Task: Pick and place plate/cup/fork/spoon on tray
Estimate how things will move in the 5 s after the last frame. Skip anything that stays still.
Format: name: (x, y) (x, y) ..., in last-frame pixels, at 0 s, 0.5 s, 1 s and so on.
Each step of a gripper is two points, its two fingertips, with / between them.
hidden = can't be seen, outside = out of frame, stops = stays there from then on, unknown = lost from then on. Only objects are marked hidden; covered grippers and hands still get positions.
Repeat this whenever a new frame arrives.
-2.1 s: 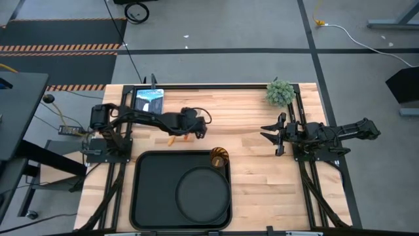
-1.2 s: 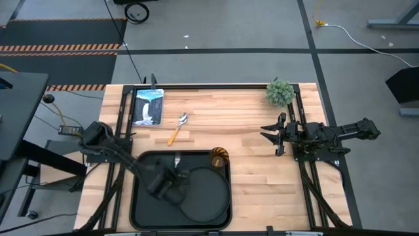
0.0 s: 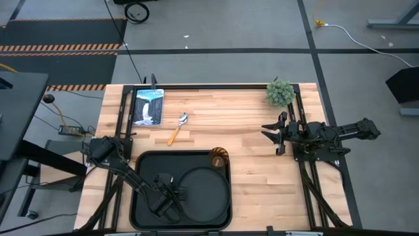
spoon with yellow handle: (177, 129) (177, 129) (177, 129) (177, 129) (177, 129) (177, 129) (177, 129) (177, 129) (177, 129) (175, 132) (171, 140)
robot's left gripper: (169, 188)/(170, 188) (165, 182)/(168, 182) (170, 155)/(173, 156) (175, 134)/(175, 134) (178, 131)/(179, 132) (178, 129)/(181, 131) (178, 126)/(181, 128) (176, 126)/(181, 130) (177, 128)/(180, 130) (177, 126)/(178, 127) (172, 139)/(174, 139)

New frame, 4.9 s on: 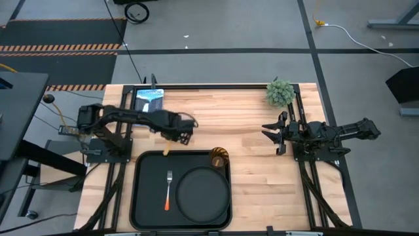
spoon with yellow handle: (173, 136) (161, 161) (156, 180) (158, 187) stops
robot's left gripper: (173, 136)/(175, 136) (161, 160)/(163, 160) (156, 181)/(158, 181) (158, 189)/(160, 189) (155, 187)/(161, 187) (174, 170)/(178, 173) (185, 138)/(189, 143) (203, 147)/(203, 152) (187, 162)/(186, 166) (150, 156)/(149, 159) (137, 145)/(135, 148)

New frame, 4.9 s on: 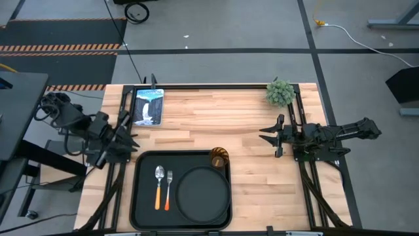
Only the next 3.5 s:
robot's left gripper: (138, 146)/(136, 149) (146, 143)/(144, 146) (153, 144)/(152, 146) (161, 144)/(160, 146) stops

